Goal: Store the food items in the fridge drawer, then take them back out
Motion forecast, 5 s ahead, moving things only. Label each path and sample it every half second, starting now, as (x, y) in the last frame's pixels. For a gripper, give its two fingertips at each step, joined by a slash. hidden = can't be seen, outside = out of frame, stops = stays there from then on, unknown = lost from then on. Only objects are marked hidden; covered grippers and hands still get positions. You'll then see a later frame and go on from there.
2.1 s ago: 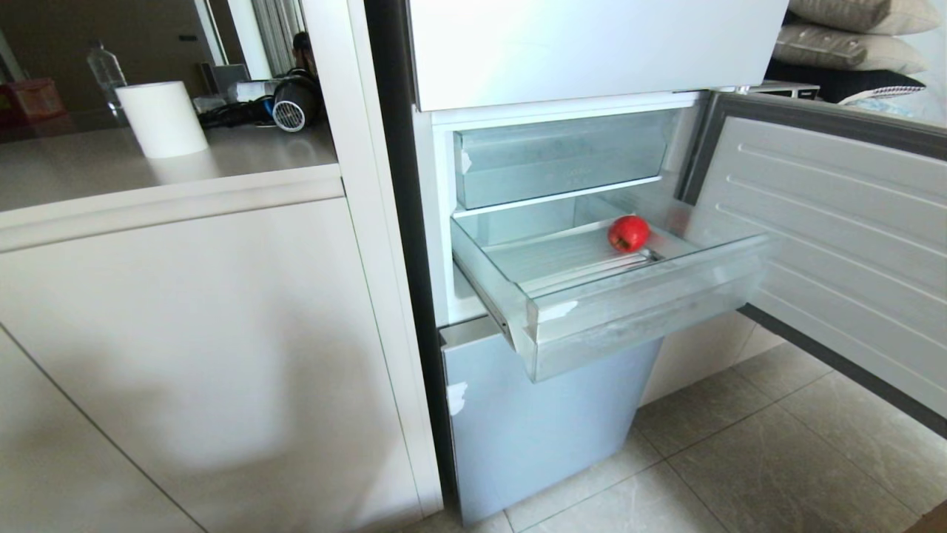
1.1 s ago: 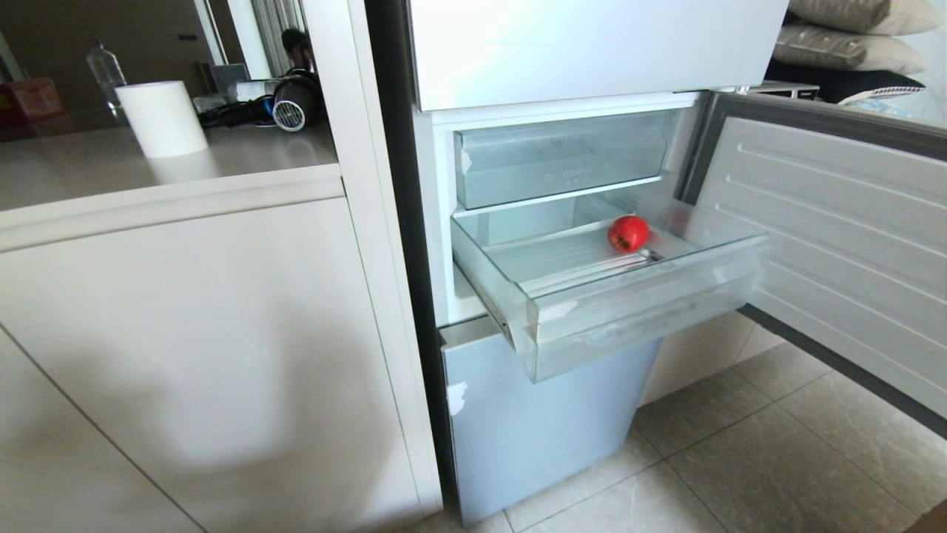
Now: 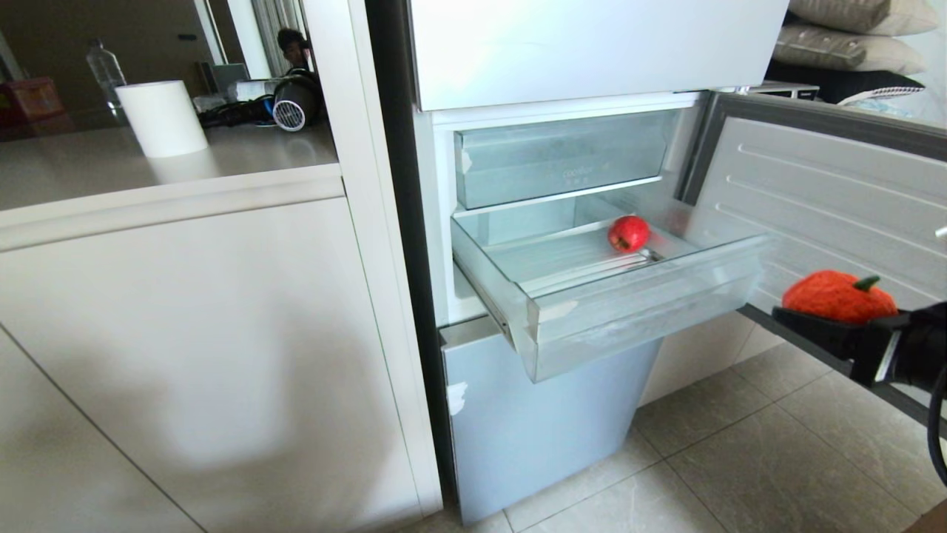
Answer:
orange toy pumpkin: (839, 303) (753, 266) (667, 228) (624, 231) (610, 239) (603, 242) (587, 281) (583, 292) stops
robot's right gripper: (778, 309)/(831, 302) (689, 216)/(731, 211) (631, 213)/(664, 211) (597, 235)/(626, 230) (583, 242)/(612, 235) (580, 242)/(608, 234) (577, 237)/(613, 229) (599, 197)/(637, 198) (715, 254)/(720, 255) (731, 364)/(732, 364) (660, 352)/(661, 352)

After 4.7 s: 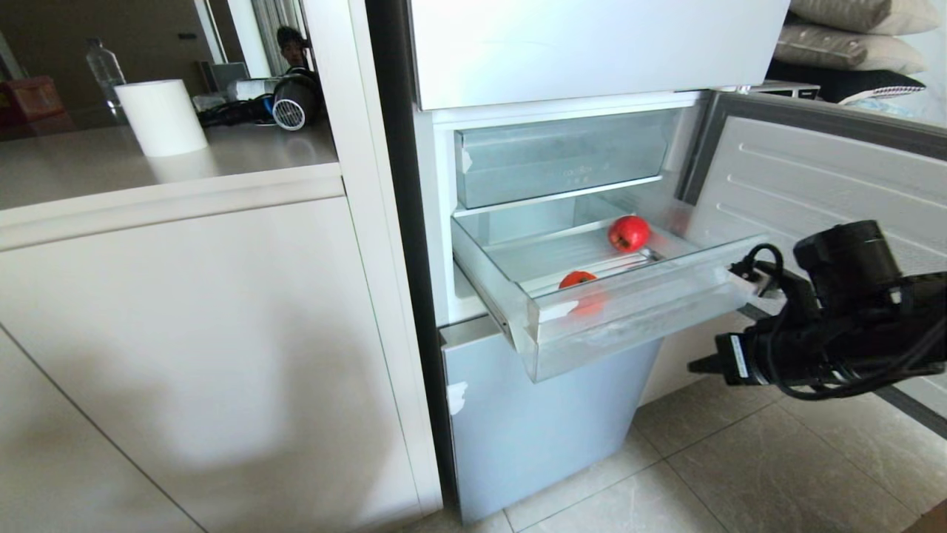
orange toy pumpkin: (583, 292) (575, 288) (549, 266) (528, 248) (522, 243) stops
red apple: (629, 234) (623, 230) (599, 217) (580, 207) stops
clear plastic fridge drawer: (601, 278) (595, 273) (579, 257) (565, 245) stops
robot's right gripper: (692, 363)/(693, 363) (639, 332)/(640, 332) (625, 275)/(626, 275) (616, 249)/(617, 249) (612, 244)/(613, 244) (596, 240)/(597, 240) (591, 247)/(592, 247) (609, 253)/(609, 253) (730, 206)/(730, 206) outside outside

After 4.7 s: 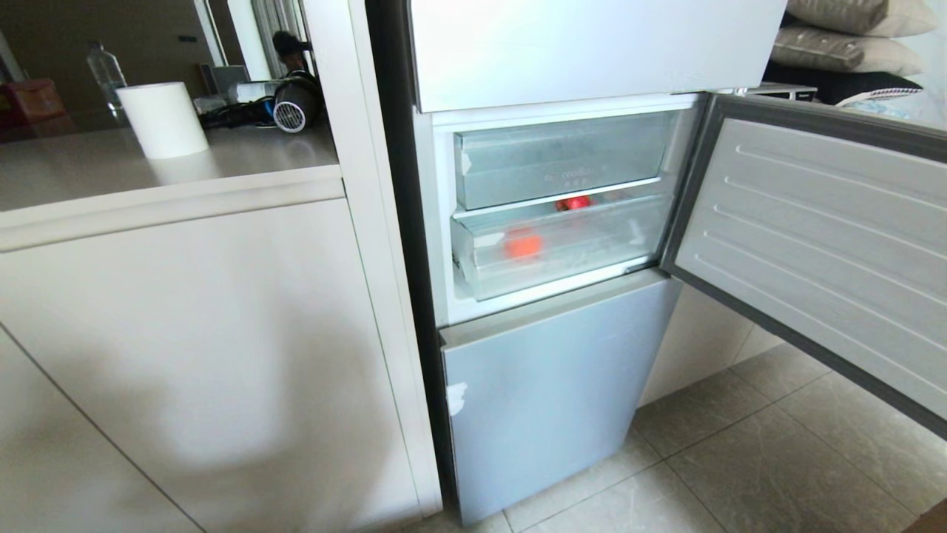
robot's left gripper: outside outside outside outside outside outside (148, 379)/(150, 380) (389, 288)/(391, 288) (463, 278)/(466, 279) (490, 258)/(492, 259) (496, 262)/(498, 262)

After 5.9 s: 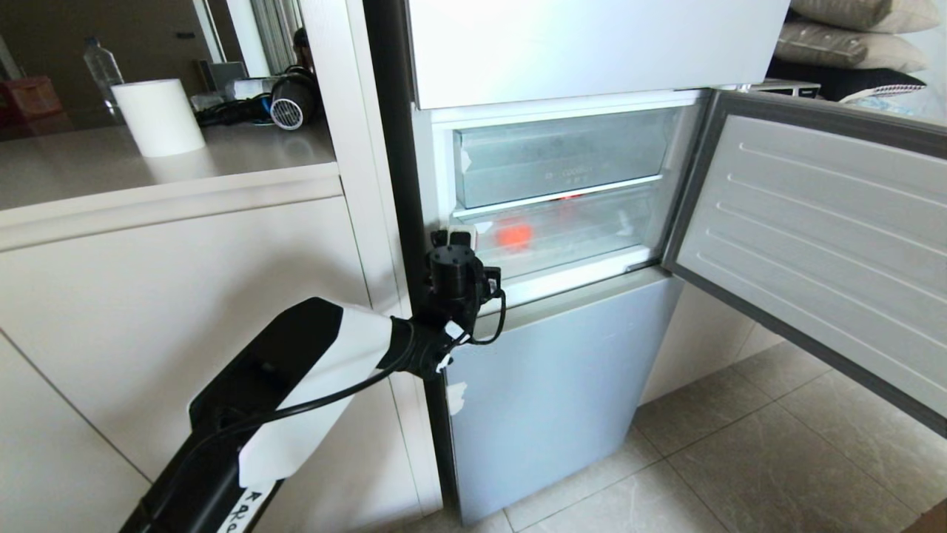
robot's left gripper: (477, 249)/(479, 249) (482, 230)/(485, 230) (421, 223)/(424, 224) (37, 284)/(42, 283) outside outside stops

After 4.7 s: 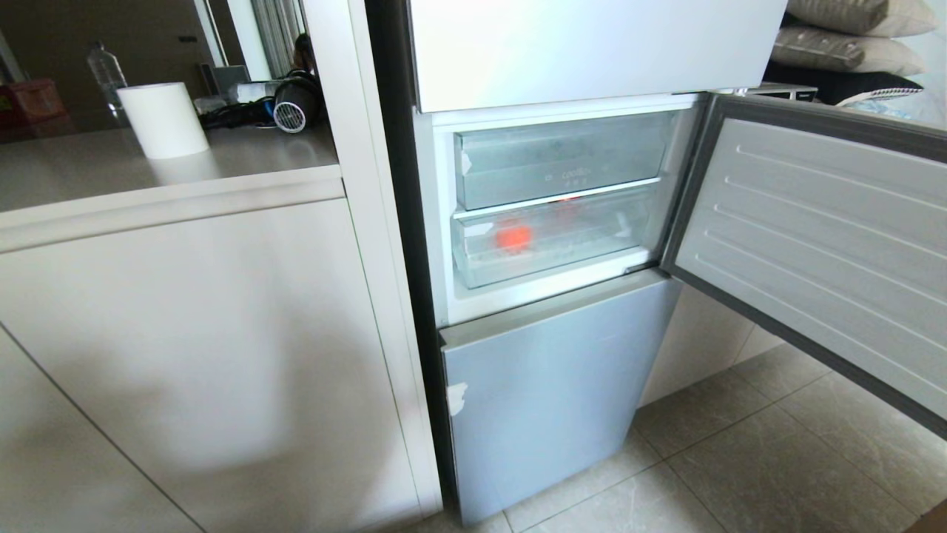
silver fridge door: (832, 243) (832, 243) (832, 243) (832, 243) (832, 243) (832, 243) (832, 243) (832, 249) (832, 256) (831, 263) (827, 278)

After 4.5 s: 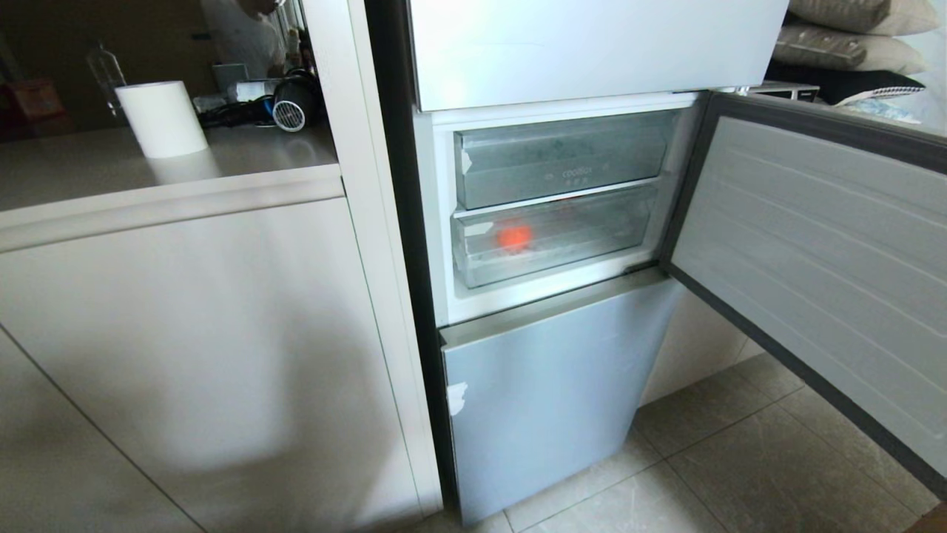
silver fridge door: (832, 262) (827, 277) (821, 291) (807, 300) (778, 302) (704, 284) (595, 234) (580, 222) stops
robot's right gripper: outside outside outside outside (919, 263)/(920, 263) (731, 250)/(732, 251) (603, 214)/(604, 214) (569, 214)/(570, 214) (614, 233)/(615, 233) (843, 282)/(844, 282) outside

